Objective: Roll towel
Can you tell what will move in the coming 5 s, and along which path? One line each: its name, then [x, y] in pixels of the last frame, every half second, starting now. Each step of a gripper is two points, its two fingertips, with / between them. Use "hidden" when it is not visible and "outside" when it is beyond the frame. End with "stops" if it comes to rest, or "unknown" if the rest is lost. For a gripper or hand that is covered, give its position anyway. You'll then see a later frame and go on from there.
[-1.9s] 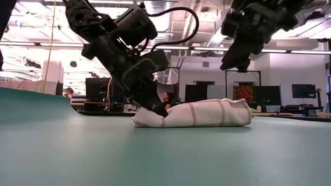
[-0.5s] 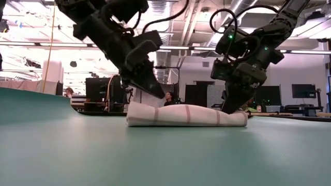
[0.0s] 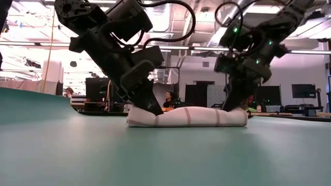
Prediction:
white towel with red stripes: [187, 117] [187, 117] [187, 117] [186, 116] [186, 116] [192, 116] [199, 115] [206, 114] [213, 114] [219, 114] [216, 112]
left gripper: [161, 115]/[154, 114] [161, 116]/[154, 115] [161, 116]/[154, 115] [161, 116]/[154, 115] [161, 116]/[154, 115] [163, 115]/[149, 114] [164, 115]/[142, 114] [166, 115]/[135, 113] [169, 114]/[142, 112] [171, 114]/[150, 112] [170, 118]/[147, 123]
right gripper: [224, 112]/[227, 111] [232, 83]/[227, 79] [241, 114]/[222, 107] [234, 115]/[219, 106] [238, 111]/[220, 104] [245, 111]/[229, 105] [252, 110]/[238, 104] [258, 108]/[247, 103] [266, 109]/[254, 104] [272, 109]/[258, 104] [265, 102]/[253, 100]

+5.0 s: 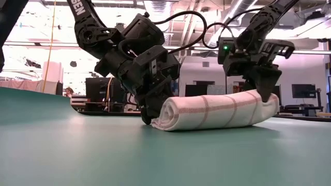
white towel with red stripes: [216, 112] [210, 111] [203, 110] [197, 110] [194, 110] [190, 110] [187, 111] [186, 116] stops
left gripper: [170, 118]/[147, 123] [167, 119]/[147, 124] [165, 120]/[146, 124] [165, 118]/[147, 121] [172, 105]/[152, 106] [179, 92]/[156, 91] [182, 86]/[160, 83] [170, 107]/[160, 106] [165, 111]/[157, 110] stops
right gripper: [265, 102]/[253, 100] [256, 106]/[247, 105] [246, 110]/[240, 110] [238, 114]/[234, 114] [236, 114]/[233, 114] [234, 114]/[231, 114] [232, 115]/[230, 114] [232, 115]/[230, 114] [230, 110]/[227, 109] [222, 99]/[226, 103] [208, 90]/[226, 102]

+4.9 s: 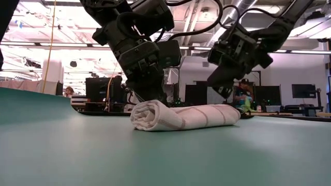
white towel with red stripes: [184, 117] [184, 118] [183, 117] [181, 117] [177, 118] [175, 117] [175, 116] [176, 116] stops
left gripper: [163, 111]/[155, 110] [163, 111]/[155, 110] [181, 52]/[122, 63] [174, 96]/[103, 104] [164, 115]/[100, 116] [154, 117]/[116, 108] [152, 116]/[136, 111] [151, 111]/[131, 108] [155, 90]/[111, 97] [151, 113]/[103, 113] [153, 113]/[106, 113]
right gripper: [208, 84]/[226, 98] [205, 111]/[228, 116] [204, 111]/[228, 116] [201, 111]/[226, 116] [198, 111]/[226, 117] [196, 112]/[226, 118] [194, 113]/[226, 119] [195, 114]/[228, 120] [195, 114]/[230, 120] [194, 114]/[231, 121] [197, 95]/[230, 101]

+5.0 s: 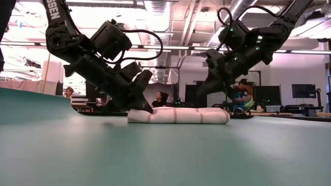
white towel with red stripes: [178, 116] [179, 116] [181, 116] [184, 116] stops
left gripper: [153, 113]/[106, 113] [154, 113]/[108, 113] [144, 79]/[102, 86] [135, 44]/[96, 59] [125, 10]/[89, 33] [111, 16]/[82, 46] [101, 24]/[76, 58] [96, 35]/[70, 68] [76, 13]/[66, 57] [71, 16]/[63, 58] [74, 37]/[60, 70]
right gripper: [197, 95]/[230, 101] [198, 112]/[235, 114] [213, 75]/[245, 86] [228, 38]/[255, 58] [243, 2]/[264, 30] [259, 15]/[280, 44] [266, 31]/[286, 59] [260, 48]/[279, 76] stops

